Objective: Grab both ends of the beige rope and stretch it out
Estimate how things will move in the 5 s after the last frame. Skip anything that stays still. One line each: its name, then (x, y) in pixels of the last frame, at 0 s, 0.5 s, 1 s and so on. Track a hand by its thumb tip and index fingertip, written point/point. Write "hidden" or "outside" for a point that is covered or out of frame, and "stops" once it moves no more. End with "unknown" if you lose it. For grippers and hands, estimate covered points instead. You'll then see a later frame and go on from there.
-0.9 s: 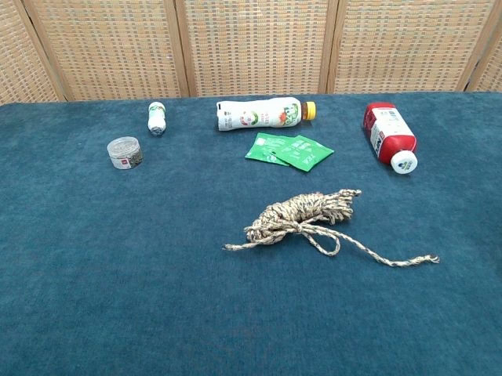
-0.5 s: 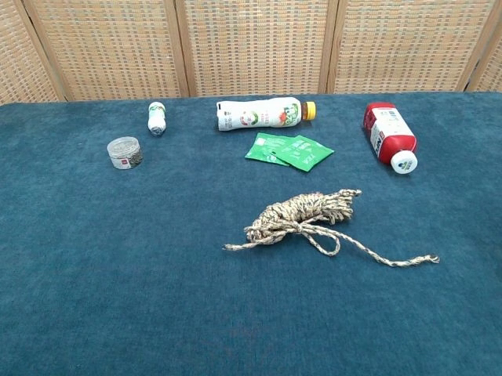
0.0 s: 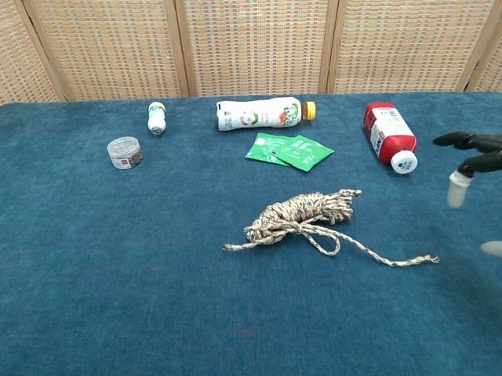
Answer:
left robot hand: outside outside outside outside outside outside (69, 202)/(106, 173) (170, 221)/(192, 212) (209, 237)/(224, 233) (223, 247)/(235, 241) (227, 252)/(238, 242)
right robot hand: (482, 248)/(454, 206) (425, 262)/(406, 236) (404, 266)/(392, 251) (409, 267)/(400, 256) (410, 265)/(407, 259) (408, 262)/(405, 258) (406, 255)/(404, 251) stops

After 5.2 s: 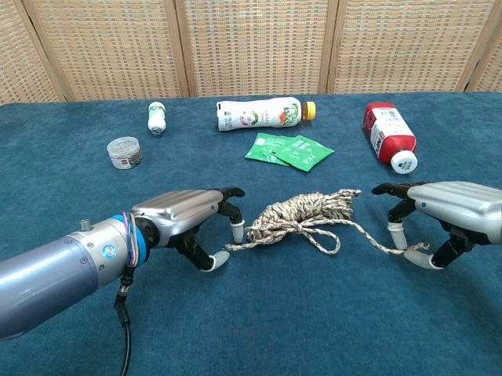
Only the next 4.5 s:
beige rope bundle: (304, 218) (304, 218) (304, 218) (304, 218) (303, 217) (302, 219) (300, 219) (297, 215) (269, 216) (252, 204)
left robot hand: (228, 253)/(238, 242) (231, 250)/(238, 245) (232, 243)/(238, 246) (232, 234)/(236, 246) (226, 222)/(231, 241) (211, 205)/(216, 227) (169, 173)/(173, 197) (113, 132)/(116, 158) (66, 113)/(70, 141) (48, 116)/(57, 141)
right robot hand: (406, 254)/(402, 249) (405, 254)/(402, 249) (406, 254)/(403, 249) (406, 254)/(404, 249) (406, 253)/(403, 249) (406, 250)/(404, 246) (421, 234)/(420, 230) (447, 211)/(444, 207) (477, 194)/(475, 189) (496, 185)/(496, 180)

